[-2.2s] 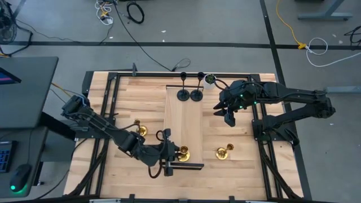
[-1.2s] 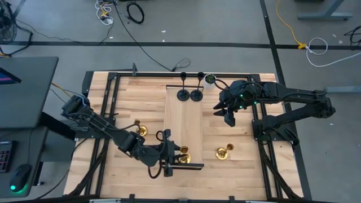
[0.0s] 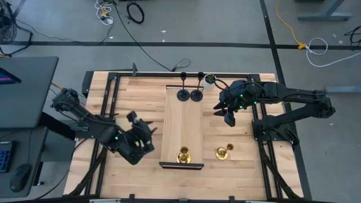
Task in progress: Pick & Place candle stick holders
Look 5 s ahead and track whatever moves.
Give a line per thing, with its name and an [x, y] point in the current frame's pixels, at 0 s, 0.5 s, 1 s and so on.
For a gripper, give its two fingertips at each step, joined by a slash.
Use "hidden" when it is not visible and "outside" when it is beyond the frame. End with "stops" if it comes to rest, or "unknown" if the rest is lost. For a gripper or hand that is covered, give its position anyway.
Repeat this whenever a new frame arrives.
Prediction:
robot's left gripper: [154, 122]/[157, 128] [138, 112]/[142, 117] [133, 112]/[136, 116] [133, 116]/[135, 120] [132, 120]/[134, 124] [133, 123]/[134, 126] [134, 127]/[135, 130] [135, 127]/[136, 130] [136, 125]/[138, 128] [138, 124]/[140, 127] [140, 123]/[142, 126]

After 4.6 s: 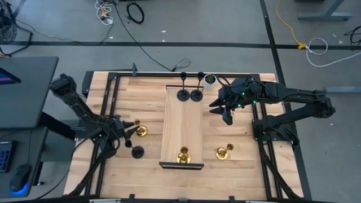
gold candlestick holder: [140, 129] [140, 128] [140, 128] [140, 128] [140, 128] [139, 129] [149, 138] [159, 147] [167, 155] [169, 156] [170, 157]
robot's left gripper: [138, 123]/[140, 126] [140, 123]/[142, 126] [141, 124]/[141, 125] [141, 123]/[141, 124] [134, 113]/[134, 113] [140, 125]/[140, 125] [150, 141]/[150, 141] [165, 148]/[165, 148] [170, 153]/[170, 154] [173, 155]/[173, 155] [172, 155]/[172, 157]

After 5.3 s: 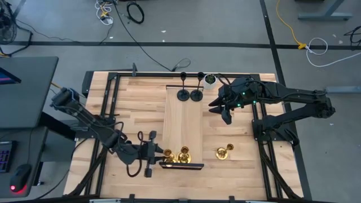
robot's left gripper: [170, 155]/[170, 157] [160, 151]/[159, 158] [153, 155]/[152, 161] [149, 157]/[148, 164] stops
robot's right gripper: [209, 111]/[209, 106] [206, 113]/[207, 108] [223, 131]/[224, 126] [236, 141]/[237, 136] [236, 153]/[237, 147] [231, 155]/[232, 149] [226, 156]/[226, 151] [226, 160]/[226, 155] [227, 158]/[228, 153] [223, 152]/[223, 146] [222, 150]/[223, 146]

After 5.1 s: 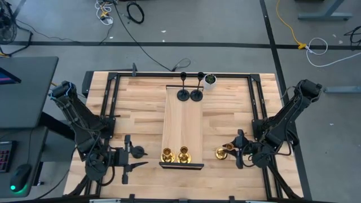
gold candlestick holder: [224, 152] [223, 154] [223, 153] [214, 151] [206, 155] [201, 157] stops
robot's right gripper: [222, 150]/[223, 146] [222, 149]/[223, 149] [222, 150]/[222, 150] [215, 150]/[215, 150] [201, 155]/[201, 155] [198, 158]/[198, 157] [196, 158]/[196, 158] [195, 158]/[195, 157] [196, 158]/[196, 156] [196, 159]/[196, 154] [198, 159]/[197, 152]

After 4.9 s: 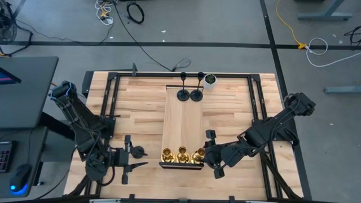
robot's left gripper: [149, 156]/[148, 162] [149, 156]/[148, 162] [149, 151]/[149, 157] [139, 142]/[140, 148] [131, 142]/[132, 147] [130, 141]/[131, 148] [130, 139]/[132, 147] [129, 139]/[131, 147] [129, 140]/[130, 148] [128, 138]/[130, 145] [131, 139]/[133, 146]
robot's right gripper: [197, 160]/[196, 153] [205, 153]/[204, 147] [215, 132]/[215, 126] [219, 135]/[219, 129] stops

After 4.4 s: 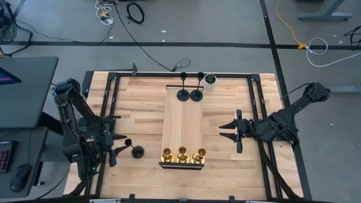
black candlestick holder: [135, 149] [135, 150] [135, 150] [135, 150] [138, 144] [143, 132] [150, 115] [157, 99] [163, 92] [167, 90] [168, 90]
robot's left gripper: [128, 137]/[130, 145] [130, 139]/[132, 146] [134, 141]/[135, 148] [135, 144]/[136, 149] [136, 144]/[136, 144] [139, 127]/[139, 127] [138, 101]/[138, 101] [157, 92]/[157, 92] [164, 86]/[164, 86] [168, 85]/[168, 85] [169, 85]/[169, 85]
robot's right gripper: [219, 133]/[219, 128] [219, 134]/[219, 128] [219, 133]/[219, 128] [219, 134]/[219, 128] [219, 134]/[219, 128] [216, 136]/[216, 131] [214, 135]/[215, 129] [210, 126]/[211, 120] stops

